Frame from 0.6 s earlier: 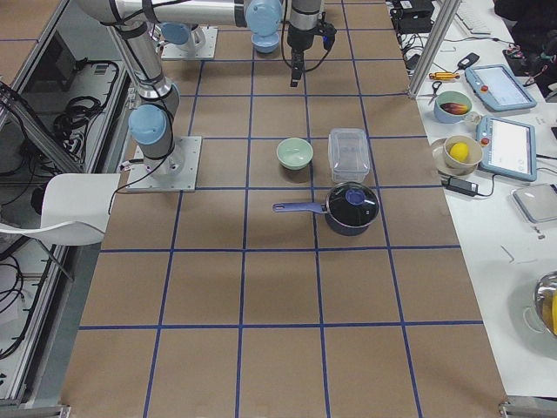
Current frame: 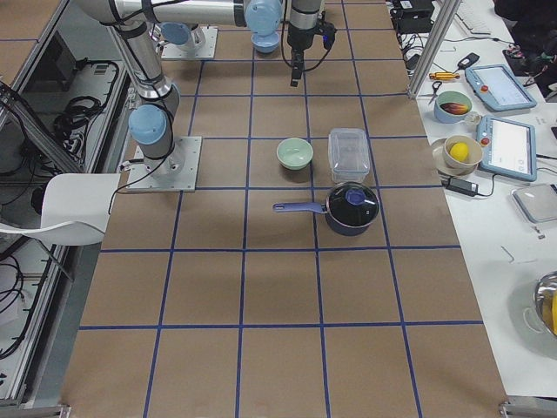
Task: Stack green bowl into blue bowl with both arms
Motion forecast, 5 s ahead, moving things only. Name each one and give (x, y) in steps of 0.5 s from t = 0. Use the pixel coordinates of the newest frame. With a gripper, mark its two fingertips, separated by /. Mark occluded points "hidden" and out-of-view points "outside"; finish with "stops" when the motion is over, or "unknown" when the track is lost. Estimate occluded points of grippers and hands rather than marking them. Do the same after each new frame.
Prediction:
green bowl: (294, 153) (294, 153) (294, 153) (294, 153) (294, 153) (294, 153) (294, 153) (299, 146) (306, 135) (313, 124) (316, 102)
blue bowl: (265, 41) hidden hidden hidden (271, 44) (289, 54) (307, 64) hidden hidden hidden hidden
left gripper: outside outside outside outside (274, 50)/(274, 47) (294, 60)/(293, 56) (313, 69)/(312, 65) (320, 69)/(318, 65) (321, 66)/(319, 61) (323, 62)/(320, 57) outside
right gripper: (293, 87)/(297, 82) (296, 102)/(299, 96) (298, 116)/(301, 110) (300, 142)/(304, 136) (302, 165)/(305, 159) (300, 166)/(302, 160) (298, 167)/(299, 162) (303, 161)/(304, 156) (310, 152)/(312, 147) (317, 142)/(319, 138) (322, 118)/(324, 114)

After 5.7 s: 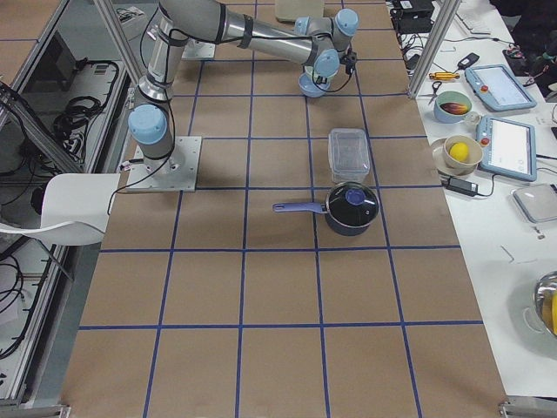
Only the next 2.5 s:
green bowl: (319, 68) (317, 74) (315, 81) stops
right gripper: (327, 79)/(329, 76) (326, 84)/(328, 80) (326, 88)/(327, 84) (327, 93)/(330, 87) (318, 90)/(322, 83) (304, 82)/(308, 76)

